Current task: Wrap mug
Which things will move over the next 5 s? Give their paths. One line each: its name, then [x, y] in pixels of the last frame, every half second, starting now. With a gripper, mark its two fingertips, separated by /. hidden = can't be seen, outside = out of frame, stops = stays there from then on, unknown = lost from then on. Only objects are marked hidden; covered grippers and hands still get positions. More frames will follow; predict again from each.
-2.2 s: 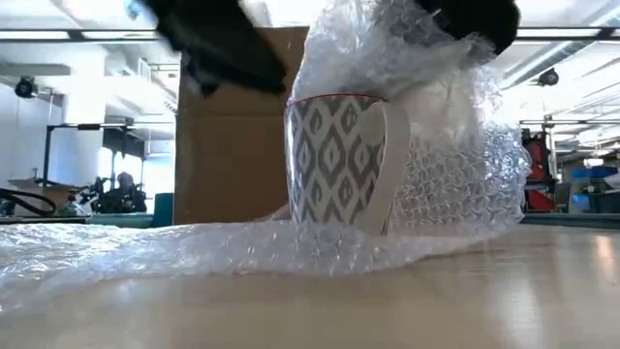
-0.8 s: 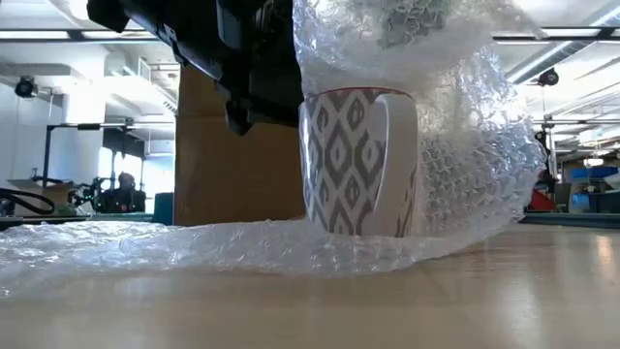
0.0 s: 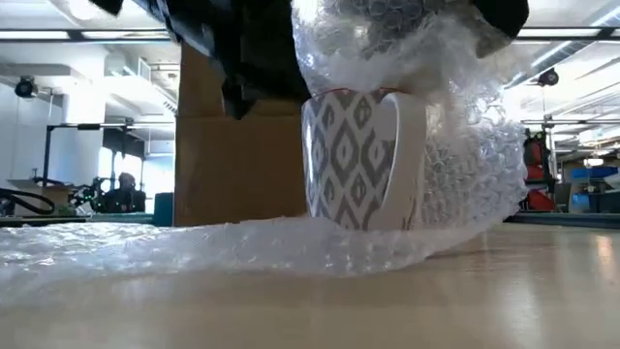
bubble wrap sheet: [339, 186] [341, 190] [340, 188] [330, 194] [325, 198] [324, 199] [323, 200] [322, 201] [320, 203] [317, 206] [315, 209]
left gripper: [326, 103]/[329, 95] [327, 116]/[331, 109] [327, 117]/[331, 109] [322, 90]/[321, 75] [313, 76]/[313, 59] [325, 74]/[327, 59] [349, 65]/[351, 51] [374, 56]/[376, 42] [372, 65]/[374, 53] [353, 86]/[356, 75] [343, 100]/[347, 90]
right gripper: [368, 52]/[380, 55] [368, 64]/[380, 68] [354, 54]/[368, 60] [377, 74]/[391, 77] [396, 92]/[410, 93] [397, 93]/[411, 95] [397, 94]/[411, 96] [397, 95]/[411, 97] [394, 91]/[407, 94] [389, 85]/[401, 88] [385, 79]/[396, 83]

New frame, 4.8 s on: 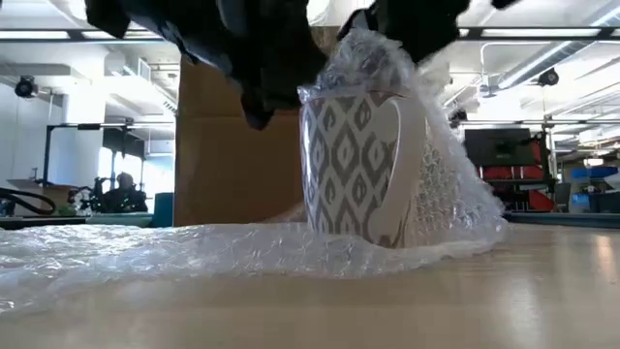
grey patterned mug: [361, 172] [366, 172] [369, 172] [370, 172] [371, 172] [375, 174] [386, 174] [402, 174] [411, 173] [420, 172] [419, 172]
bubble wrap sheet: [316, 207] [315, 212] [314, 216] [313, 216] [312, 215] [315, 218] [322, 220] [332, 221] [330, 217] [325, 210] [326, 210]
left gripper: [341, 99]/[345, 89] [346, 102]/[350, 92] [355, 98]/[358, 88] [375, 65]/[376, 54] [395, 31]/[393, 19] [379, 81]/[382, 71] [375, 100]/[378, 92] [377, 99]/[380, 93] [374, 85]/[377, 78] [367, 61]/[370, 52] [367, 94]/[370, 86]
right gripper: [386, 81]/[397, 85] [383, 76]/[394, 80] [383, 73]/[394, 78] [392, 86]/[403, 90] [401, 99]/[413, 102] [400, 98]/[411, 100] [395, 91]/[404, 93] [388, 80]/[394, 82] [401, 104]/[411, 105] [417, 116]/[429, 117] [405, 112]/[416, 114]

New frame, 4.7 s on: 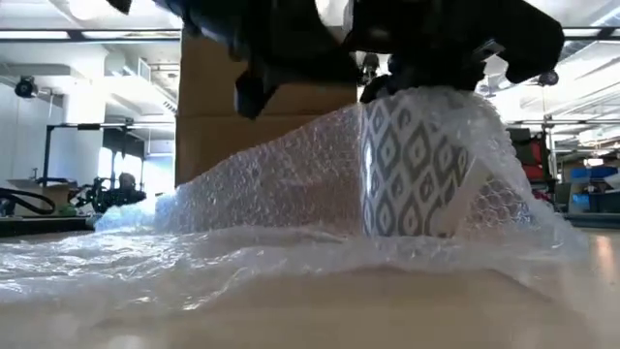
bubble wrap sheet: [325, 208] [326, 211] [336, 210] [353, 204] [344, 210] [308, 230] [308, 229] [308, 229] [309, 228] [310, 228] [340, 206]
left gripper: [359, 81]/[361, 72] [372, 103]/[375, 95] [378, 113]/[382, 106] [376, 111]/[379, 103] [380, 112]/[384, 104] [389, 114]/[393, 107] [387, 115]/[391, 107] [340, 132]/[345, 124] [226, 172]/[232, 165] [112, 213]/[120, 206] [112, 186]/[122, 179]
right gripper: [418, 116]/[430, 118] [395, 109]/[406, 111] [386, 102]/[396, 104] [395, 97]/[406, 99] [404, 102]/[415, 104] [417, 118]/[428, 120] [414, 118]/[426, 120] [430, 125]/[441, 126] [473, 141]/[484, 142] [516, 157]/[527, 157] [537, 167]/[550, 167]

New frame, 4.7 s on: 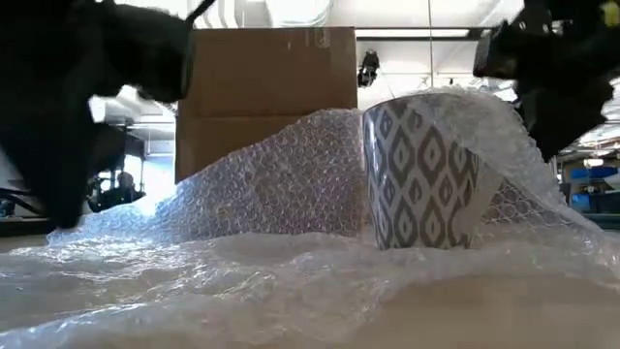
bubble wrap sheet: [310, 228] [359, 192] [408, 155] [442, 141] [453, 160] [446, 168] [438, 163] [442, 163] [461, 163] [464, 165] [467, 167]
left gripper: [66, 229]/[76, 222] [142, 158]/[153, 150] [219, 87]/[231, 78] [298, 66]/[313, 54] [383, 118]/[403, 101] [417, 85]/[436, 68] [316, 53]/[321, 46] [327, 117]/[334, 109] [391, 102]/[395, 94] [400, 100]/[404, 91] [409, 98]/[413, 89]
right gripper: [533, 163]/[544, 163] [540, 169]/[553, 169] [548, 176]/[562, 176] [531, 141]/[545, 143] [480, 47]/[492, 50] [465, 87]/[479, 89] [457, 93]/[471, 95] [458, 93]/[471, 95] [458, 95]/[471, 97] [452, 98]/[465, 100] [446, 100]/[459, 103]

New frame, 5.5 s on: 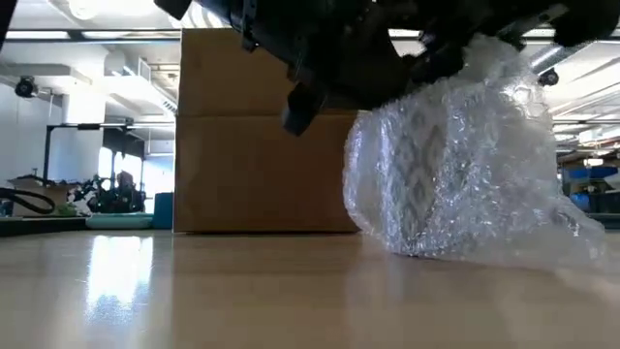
grey patterned mug: [435, 174] [439, 175] [442, 175] [446, 175] [451, 175] [453, 175] [455, 175] [458, 175] stops
bubble wrap sheet: [469, 168] [471, 169] [475, 168] [482, 166] [488, 165] [486, 170] [485, 174] [486, 176] [486, 176] [487, 174] [488, 167]
left gripper: [415, 97]/[418, 87] [412, 100]/[416, 91] [417, 100]/[421, 91] [420, 96]/[423, 86] [423, 93]/[425, 81] [425, 93]/[428, 83] [427, 93]/[430, 84] [432, 94]/[435, 85] stops
right gripper: [431, 95]/[444, 99] [414, 83]/[423, 86] [450, 88]/[463, 90] [460, 54]/[471, 57] [469, 25]/[480, 28] [476, 55]/[486, 58] [477, 75]/[487, 77] [462, 64]/[470, 67] [552, 124]/[563, 130] [569, 159]/[582, 164] [461, 46]/[468, 51]

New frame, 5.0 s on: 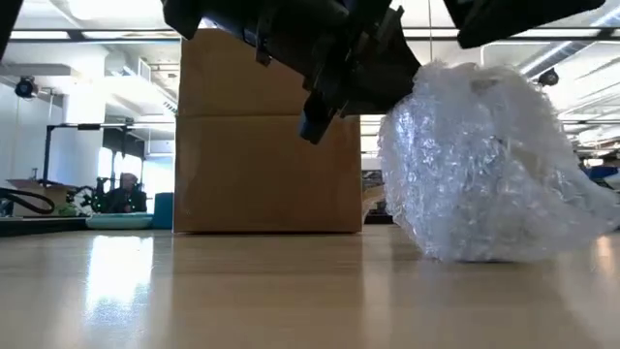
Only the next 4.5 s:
left gripper: [433, 95]/[436, 86] [437, 95]/[440, 86] [455, 63]/[457, 50] [447, 81]/[449, 70] [442, 92]/[445, 83] stops
right gripper: [458, 43]/[465, 47] [494, 99]/[508, 101] [496, 105]/[510, 107] [475, 95]/[487, 97] [467, 94]/[480, 96] [480, 105]/[494, 107] [433, 70]/[441, 73] [471, 96]/[483, 98] [486, 67]/[494, 68] [488, 94]/[500, 96]

